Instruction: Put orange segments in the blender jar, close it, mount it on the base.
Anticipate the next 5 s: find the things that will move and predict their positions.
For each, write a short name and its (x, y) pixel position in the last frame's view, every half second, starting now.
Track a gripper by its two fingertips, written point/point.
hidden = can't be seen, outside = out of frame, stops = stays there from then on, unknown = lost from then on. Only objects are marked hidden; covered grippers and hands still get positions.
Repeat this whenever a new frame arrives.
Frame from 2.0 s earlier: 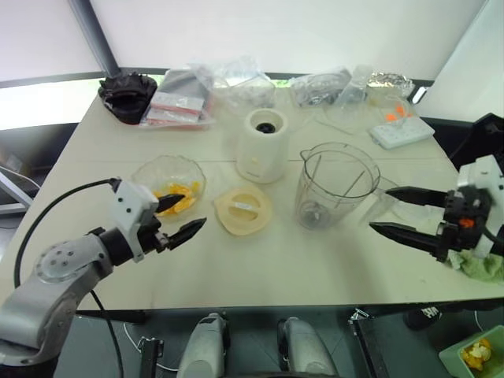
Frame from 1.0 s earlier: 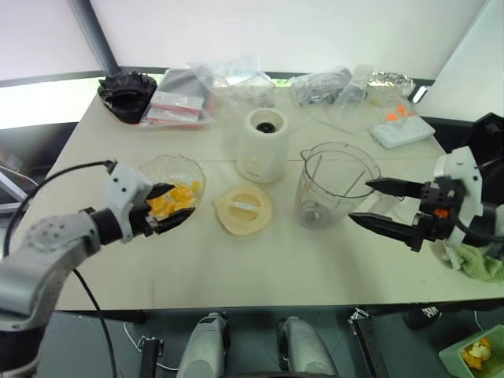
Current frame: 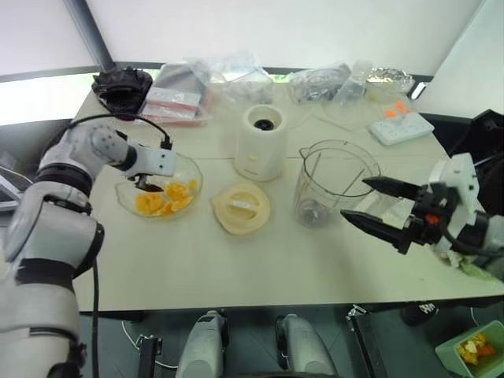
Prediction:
orange segment: (178, 191) (178, 191) (178, 191) (178, 191) (178, 191) (178, 191) (178, 191) (177, 184) (174, 178) stops
left gripper: (160, 167)/(164, 191) (168, 170)/(172, 191) (173, 177)/(177, 198) (176, 177)/(180, 198) (178, 177)/(183, 197) (177, 179)/(182, 196) (177, 183)/(181, 195) (173, 179)/(178, 188) (166, 171)/(174, 181) (166, 174)/(176, 188) (171, 171)/(182, 187)
right gripper: (361, 180)/(339, 211) (364, 180)/(341, 213) (365, 180)/(343, 213) (365, 182)/(343, 215) (365, 183)/(343, 216) (363, 180)/(341, 213) (363, 180)/(340, 212) (359, 181)/(336, 213) (356, 183)/(333, 214) (353, 186)/(330, 217) (352, 188)/(328, 219)

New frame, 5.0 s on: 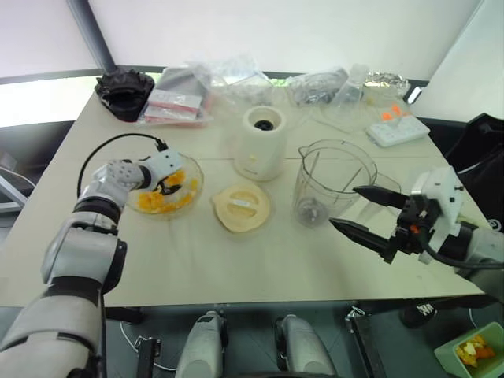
orange segment: (175, 178) (175, 180) (175, 180) (172, 180) (169, 175) (158, 158) (183, 138) (274, 97) (358, 87) (344, 208) (331, 207)
clear blender jar: (335, 186) (335, 186) (335, 186) (335, 186) (335, 186) (335, 186) (335, 186) (335, 186) (335, 186) (346, 187) (348, 185)
left gripper: (171, 171)/(182, 187) (173, 172)/(184, 187) (172, 174)/(180, 185) (170, 177)/(176, 183) (165, 175)/(170, 180) (160, 157)/(164, 160) (186, 137)/(190, 139) (275, 95)/(280, 100) (357, 85)/(365, 93) (362, 165)/(368, 195) (371, 155)/(380, 188)
right gripper: (352, 188)/(328, 219) (353, 187)/(328, 219) (357, 186)/(331, 216) (358, 186)/(332, 216) (352, 184)/(328, 216) (350, 184)/(326, 216) (351, 186)/(326, 216) (367, 192)/(336, 220) (387, 201)/(349, 226) (423, 221)/(378, 241) (437, 228)/(386, 249)

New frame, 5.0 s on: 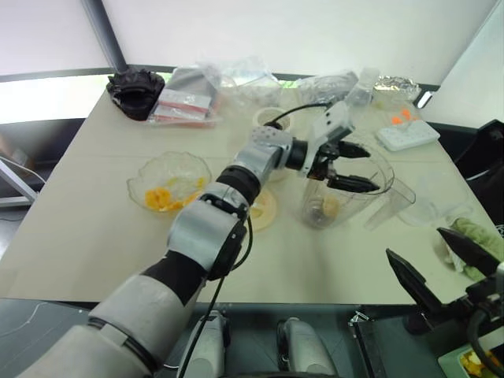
clear blender jar: (348, 185) (343, 186) (343, 186) (343, 186) (340, 185) (331, 182) stops
translucent measuring cup: (430, 199) (430, 199) (430, 199) (430, 199) (428, 197) (417, 191) (417, 191) (417, 191) (417, 191) (417, 191) (415, 186)
left gripper: (371, 155)/(380, 188) (354, 109)/(368, 139) (282, 151)/(296, 178) (259, 172)/(277, 197) (258, 186)/(277, 211) (249, 191)/(269, 217) (253, 201)/(275, 228) (255, 197)/(276, 225) (257, 196)/(278, 225) (259, 195)/(280, 224) (257, 192)/(277, 221)
right gripper: (437, 228)/(386, 249) (447, 218)/(394, 238) (491, 214)/(445, 214) outside (502, 189)/(479, 194) (475, 194)/(443, 209) (461, 195)/(433, 209) (461, 191)/(437, 204) (460, 188)/(440, 201) (458, 184)/(443, 197) (450, 185)/(437, 193)

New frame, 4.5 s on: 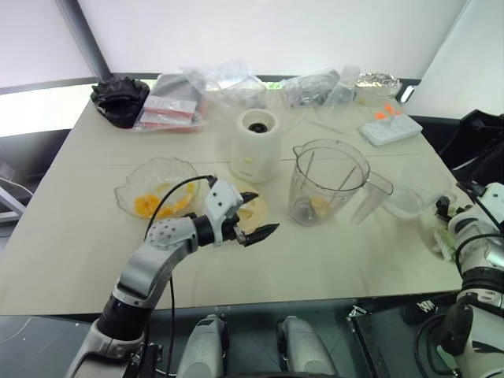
translucent measuring cup: (417, 191) (415, 186) (413, 182) (421, 166) (440, 141) (439, 126) (414, 127) (389, 128) (388, 129) (390, 129) (398, 127)
left gripper: (259, 195)/(280, 224) (257, 192)/(277, 221) (254, 189)/(275, 217) (255, 186)/(275, 217) (259, 185)/(277, 217) (261, 185)/(279, 218) stops
right gripper: (458, 184)/(443, 197) (450, 185)/(437, 193) (442, 185)/(431, 190) (450, 172)/(440, 174) (474, 147)/(464, 151) (474, 131)/(464, 136) (450, 117)/(442, 121) (425, 102)/(420, 107) (425, 98)/(420, 103) (426, 95)/(421, 100) (434, 107)/(427, 113)

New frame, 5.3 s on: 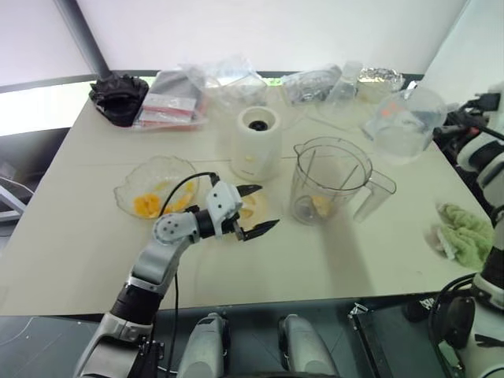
translucent measuring cup: (408, 124) (418, 161) (424, 182) (425, 188) (426, 189) (426, 189) (432, 193) (434, 194) (433, 194) (430, 196) (428, 195)
left gripper: (263, 187)/(280, 220) (260, 186)/(277, 219) (258, 185)/(275, 218) (257, 185)/(275, 217) (259, 185)/(277, 217) (250, 186)/(260, 219) (240, 171)/(241, 201) (243, 181)/(242, 202) (246, 194)/(245, 208) (250, 200)/(249, 211) (248, 203)/(249, 213)
right gripper: (445, 124)/(436, 131) (449, 162)/(439, 166) (452, 183)/(443, 185) (457, 186)/(444, 195) (464, 196)/(445, 206) (428, 207)/(410, 212) (406, 196)/(388, 204) (405, 199)/(386, 207) (406, 204)/(386, 212) (406, 202)/(385, 210) (400, 207)/(380, 214)

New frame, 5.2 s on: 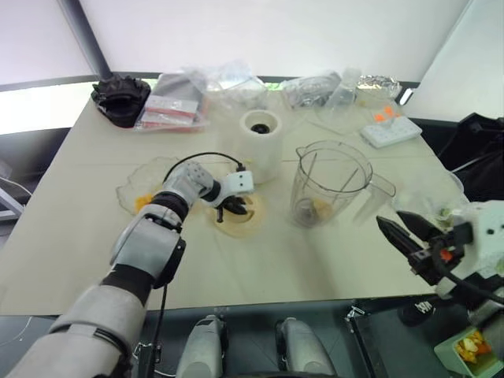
orange segment: (324, 208) (324, 208) (324, 208) (323, 209) (300, 205) (280, 214) stops
clear blender jar: (336, 183) (336, 183) (336, 183) (335, 186) (312, 180) (280, 195) stops
cream blender lid: (238, 213) (251, 190) (251, 170) (247, 161) (239, 100) (275, 104) (280, 148) (281, 178) (281, 181) (278, 185) (277, 186)
left gripper: (247, 203)/(247, 213) (257, 180)/(260, 191) (256, 159)/(259, 171) (252, 150)/(256, 162) (242, 85)/(248, 102) (280, 87)/(284, 106) (289, 134)/(289, 150) (292, 165)/(290, 181) (294, 172)/(290, 185) (290, 176)/(288, 189) (289, 174)/(289, 187)
right gripper: (396, 211)/(376, 217) (400, 218)/(361, 220) (394, 202)/(363, 200) (376, 194)/(366, 197) (352, 185)/(343, 189) (325, 194)/(317, 198) (325, 194)/(317, 199) (323, 194)/(315, 199) (324, 194)/(316, 199) (322, 196)/(314, 200) (320, 196)/(313, 201)

